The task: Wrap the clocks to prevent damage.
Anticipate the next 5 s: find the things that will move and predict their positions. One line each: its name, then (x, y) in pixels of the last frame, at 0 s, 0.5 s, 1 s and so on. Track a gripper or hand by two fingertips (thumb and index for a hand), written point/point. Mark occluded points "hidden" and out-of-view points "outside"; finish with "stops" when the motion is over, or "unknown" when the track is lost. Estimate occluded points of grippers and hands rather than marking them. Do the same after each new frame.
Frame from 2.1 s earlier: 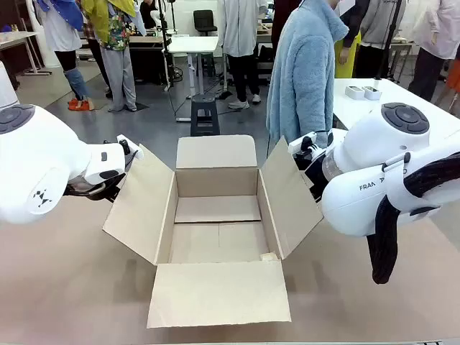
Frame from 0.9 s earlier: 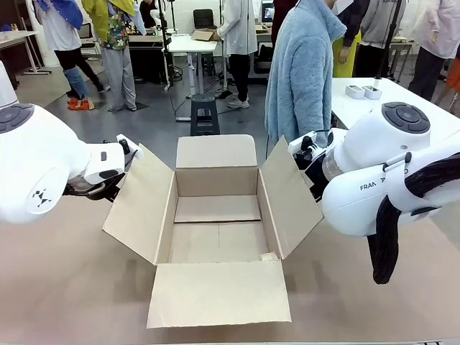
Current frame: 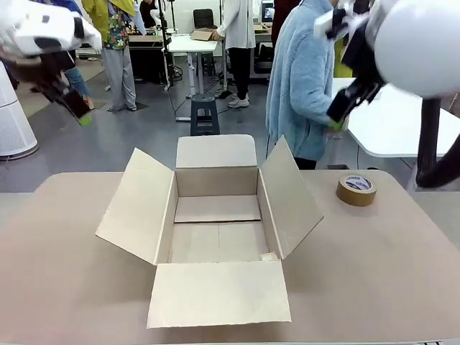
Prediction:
small white clock: hidden (372, 93) (372, 93) hidden hidden hidden (400, 113) stops
clear bubble wrap sheet: (394, 116) (394, 116) (394, 116) (394, 116) (394, 116) (394, 116) (394, 116) (394, 116) (393, 115) (390, 114) (385, 109)
hand on the left: outside (371, 95)/(375, 96) (376, 93)/(381, 95) (385, 99)/(390, 102) (400, 108)/(405, 110) (418, 117)/(423, 120) (445, 129)/(449, 132) (454, 125)/(458, 128) (434, 120)/(438, 124) (394, 134)/(399, 139) (395, 114)/(400, 118)
hand on the right: outside outside outside outside outside outside outside outside (379, 90)/(383, 92) outside (364, 84)/(369, 80)
robot's left gripper: (84, 121)/(58, 100) (81, 112)/(55, 91) (92, 117)/(76, 99) (64, 110)/(67, 94) (40, 82)/(41, 71) (25, 87)/(30, 78) (15, 92)/(22, 82) (22, 93)/(26, 86) (19, 91)/(24, 86) (21, 87)/(22, 86) (19, 85)/(19, 85)
robot's right gripper: (365, 100)/(334, 123) (366, 89)/(334, 112) (349, 87)/(325, 108) (354, 73)/(349, 92) (374, 77)/(368, 90) (385, 80)/(378, 93) (397, 79)/(390, 91) (387, 84)/(383, 90) (392, 83)/(391, 84) (395, 83)/(395, 83) (395, 86)/(395, 86)

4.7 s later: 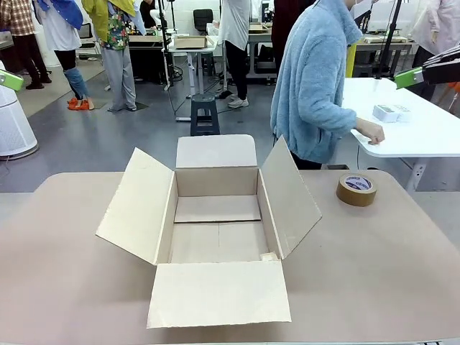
small white clock: (385, 113) (385, 113) (385, 113) (385, 113) hidden hidden hidden hidden (384, 114) (378, 116) (375, 116)
small white clock: (400, 113) (400, 113) (400, 113) (400, 113) hidden hidden hidden hidden (398, 114) (390, 116) (387, 116)
clear bubble wrap sheet: (388, 114) (383, 106) (385, 108) (386, 110) (384, 111) (384, 111) hidden hidden (387, 111) (381, 115) (378, 116)
hand on the left: (377, 136)/(381, 140) (408, 100)/(413, 103) (403, 100)/(408, 104) (399, 101)/(404, 105) outside (383, 113)/(390, 115) outside outside (391, 110)/(400, 110) (379, 112)/(387, 113) (377, 113)/(382, 114)
hand on the right: outside (364, 84)/(369, 80) outside outside outside (377, 105)/(387, 102) outside outside (377, 102)/(387, 101) (369, 105)/(377, 102) outside
robot's left gripper: (21, 85)/(21, 85) (20, 86)/(20, 86) (65, 86)/(65, 86) (135, 150)/(135, 150) (134, 157)/(134, 157) (144, 160)/(144, 160) (140, 186)/(140, 186) (142, 195)/(142, 195) (134, 201)/(134, 201) (142, 219)/(141, 219) (143, 225)/(143, 225)
robot's right gripper: (395, 84)/(395, 84) (397, 86)/(396, 86) (337, 90)/(337, 90) (294, 161)/(294, 161) (292, 162)/(292, 162) (283, 169)/(282, 169) (281, 183)/(281, 183) (300, 194)/(299, 194) (302, 218)/(301, 218) (298, 223)/(298, 223) (298, 222)/(297, 222)

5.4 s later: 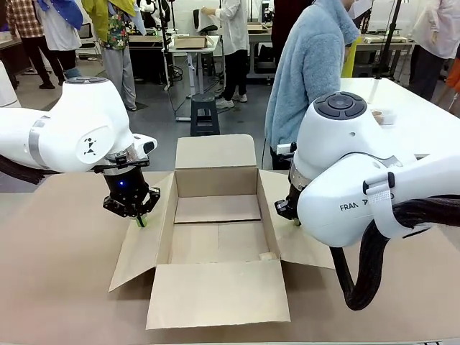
small white clock: (375, 116) (375, 116) (369, 115) hidden (262, 110) (221, 128) (205, 207) (204, 215) (204, 221) stops
small white clock: (387, 116) (387, 116) (381, 116) hidden (283, 109) (245, 129) (231, 207) (230, 215) (230, 221) stops
clear bubble wrap sheet: (378, 116) (378, 116) (372, 114) hidden (272, 108) (233, 125) (217, 202) (217, 210) (216, 215) stops
hand on the left: (377, 113)/(382, 114) (377, 113)/(383, 114) (362, 109)/(367, 110) (302, 103)/(307, 110) (251, 98)/(250, 112) (217, 105)/(211, 120) (206, 167)/(196, 183) (186, 165)/(180, 177) (173, 166)/(170, 174) (172, 170)/(168, 176) (172, 172)/(169, 178)
hand on the right: outside outside outside outside (293, 102)/(292, 115) (256, 113)/(262, 134) (231, 170)/(251, 195) (257, 159)/(267, 173) (271, 155)/(274, 163) (266, 162)/(270, 169) (259, 161)/(263, 168)
robot's left gripper: (143, 225)/(143, 225) (143, 225)/(143, 225) (143, 225)/(143, 225) (143, 225)/(143, 225) (143, 225)/(143, 225) (143, 225)/(143, 225) (143, 225)/(143, 225) (143, 225)/(143, 225) (143, 224)/(143, 224) (93, 192)/(93, 192) (40, 180)/(40, 180)
robot's right gripper: (298, 221)/(297, 221) (298, 221)/(297, 221) (298, 221)/(297, 221) (298, 221)/(297, 221) (298, 221)/(297, 221) (298, 221)/(297, 221) (298, 221)/(297, 221) (298, 221)/(297, 221) (298, 221)/(297, 221) (336, 190)/(336, 190) (403, 177)/(402, 177)

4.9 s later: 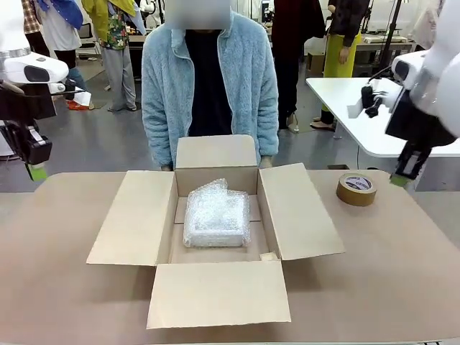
hand on the left: (170, 172)/(167, 178) (176, 161)/(172, 168) (176, 138)/(170, 144) (185, 157)/(180, 169) (168, 244)/(154, 280) (168, 217)/(159, 246) (168, 189)/(164, 212) (170, 179)/(167, 195) (173, 174)/(170, 182) stops
hand on the right: (262, 167)/(266, 175) (249, 146)/(249, 154) (234, 144)/(231, 149) (218, 168)/(233, 187) (218, 167)/(233, 187) (220, 183)/(241, 204) (222, 198)/(250, 221) stops
robot's left gripper: (39, 179)/(39, 179) (37, 183)/(37, 183) (27, 180)/(27, 180) (42, 185)/(42, 185) stops
robot's right gripper: (399, 180)/(399, 181) (402, 180)/(402, 180) (412, 195)/(412, 195) (416, 194)/(416, 194) stops

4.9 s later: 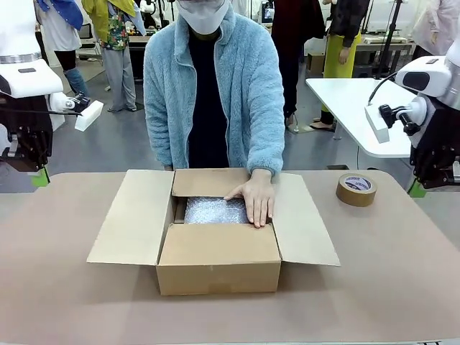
cardboard box: (218, 230) (218, 230) (218, 230) (218, 230) (218, 230) (218, 230) (218, 230) (219, 230) (223, 230) (227, 230) (227, 230)
robot's left gripper: (41, 185)/(41, 185) (57, 178)/(57, 178) (59, 217)/(59, 217) (68, 223)/(68, 223) (71, 226)/(71, 225) (103, 234)/(103, 234) (121, 236)/(121, 235) (134, 214)/(134, 214) (158, 201)/(158, 201) (185, 212)/(185, 212) (189, 207)/(189, 207)

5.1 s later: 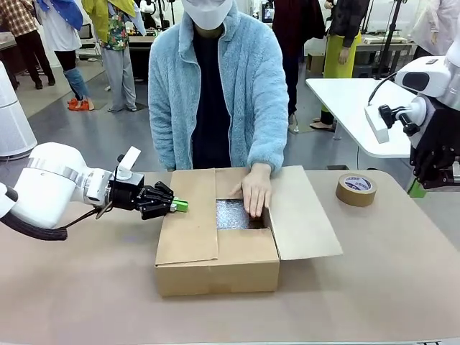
hand on the right: (231, 193)/(247, 213) (261, 172)/(268, 181) (267, 169)/(271, 175) outside outside outside outside outside outside outside outside
robot's right gripper: (416, 194)/(416, 194) (416, 194)/(416, 194) (416, 194)/(416, 194) (416, 194)/(416, 194) (389, 183)/(389, 184) (361, 173)/(361, 173) (356, 182)/(356, 182) (355, 184)/(355, 184) (336, 202)/(336, 202) (319, 223)/(319, 223) (294, 211)/(294, 211)

